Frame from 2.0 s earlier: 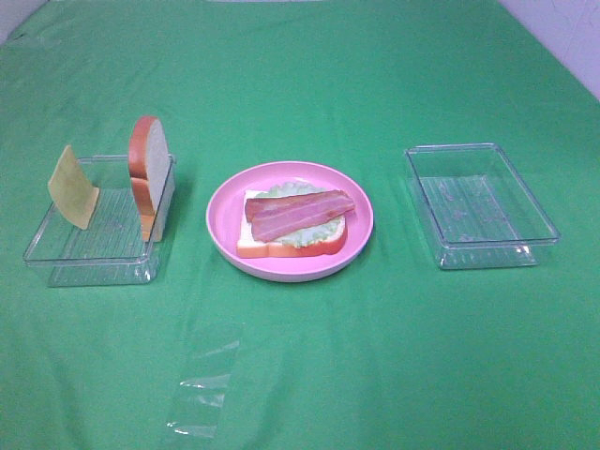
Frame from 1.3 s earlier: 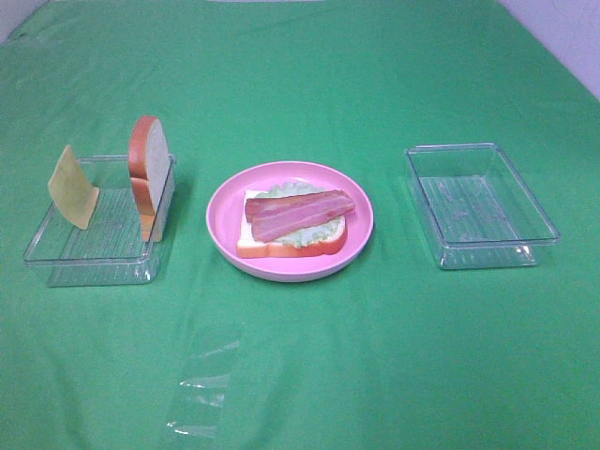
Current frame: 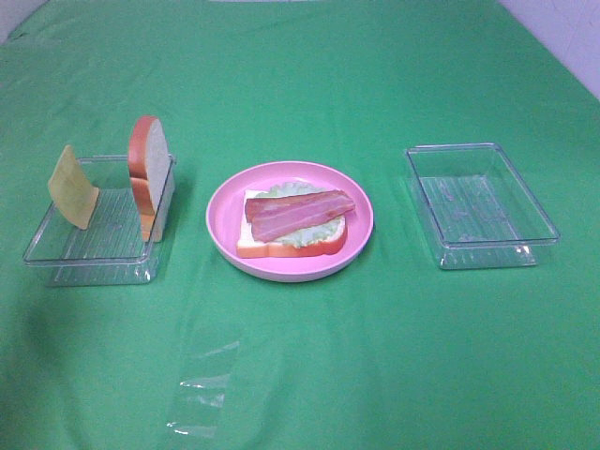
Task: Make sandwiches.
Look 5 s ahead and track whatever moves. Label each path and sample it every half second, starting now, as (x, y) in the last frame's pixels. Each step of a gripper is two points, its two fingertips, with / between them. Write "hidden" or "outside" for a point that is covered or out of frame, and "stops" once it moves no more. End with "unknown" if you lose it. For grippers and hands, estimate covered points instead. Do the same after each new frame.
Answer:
yellow cheese slice: (73, 188) (73, 188) (73, 188) (73, 188) (73, 188) (73, 188) (73, 188) (72, 188) (63, 165) (82, 102) (177, 32)
black robot gripper: outside (0, 123)/(8, 130) (1, 144)/(64, 151) (5, 167)/(90, 173) (14, 180)/(88, 186) (24, 184)/(79, 188) (34, 185)/(68, 188) (42, 186)/(59, 188) (38, 162)/(45, 165) (53, 98)/(61, 101) (141, 21)/(149, 23)

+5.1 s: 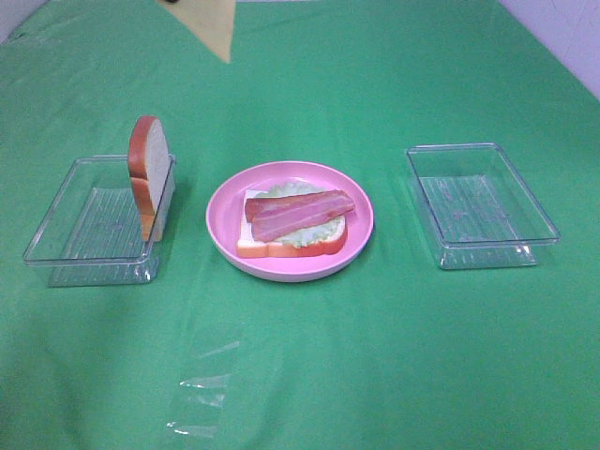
yellow cheese slice: (202, 13) (294, 130) (315, 175) (312, 188) (308, 198) (301, 204) (296, 209) stops
black robot gripper: (165, 0)/(172, 3) (273, 130)/(281, 129) (303, 180)/(311, 178) (298, 191)/(306, 189) (281, 188)/(301, 189) (246, 165)/(298, 171) (197, 125)/(275, 138) (126, 73)/(215, 92) (94, 117)/(185, 129) (86, 150)/(172, 157) (103, 165)/(179, 172)

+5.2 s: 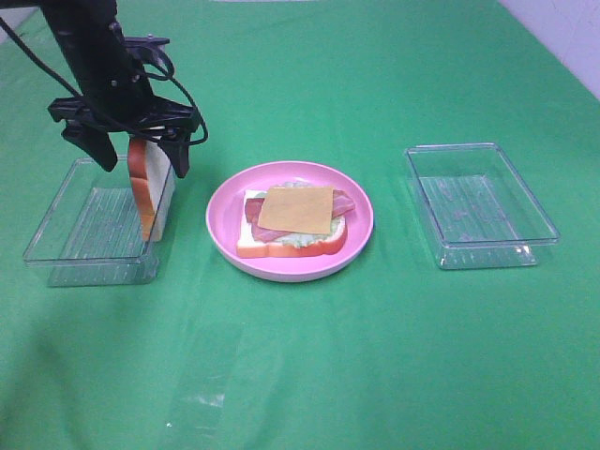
white bread slice: (150, 177) (150, 177) (148, 177) (137, 172) (125, 161) (114, 96) (190, 89) (284, 114) (323, 164) (315, 180) (309, 188)
black robot gripper: (110, 171)/(182, 177) (128, 174)/(163, 176) (128, 176)/(159, 179) (119, 166)/(143, 172) (104, 152)/(129, 159) (89, 88)/(116, 96) (166, 88)/(191, 86) (254, 118)/(280, 113) (298, 170)/(323, 162) (290, 186)/(316, 177) (282, 193)/(312, 182)

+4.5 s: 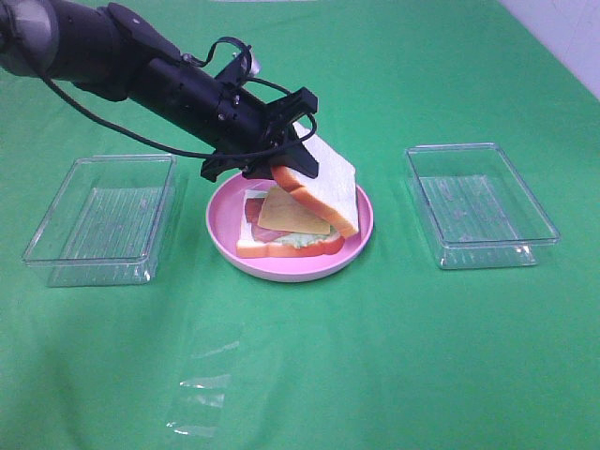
white bread slice: (315, 179) (310, 187) (299, 198) (297, 200) (295, 202) stops
black robot gripper: (291, 186)/(316, 176) (284, 193)/(312, 182) (255, 199)/(321, 178) (168, 161)/(228, 150) (81, 123)/(136, 122) (0, 90)/(48, 99) (0, 122)/(20, 129) outside outside outside outside

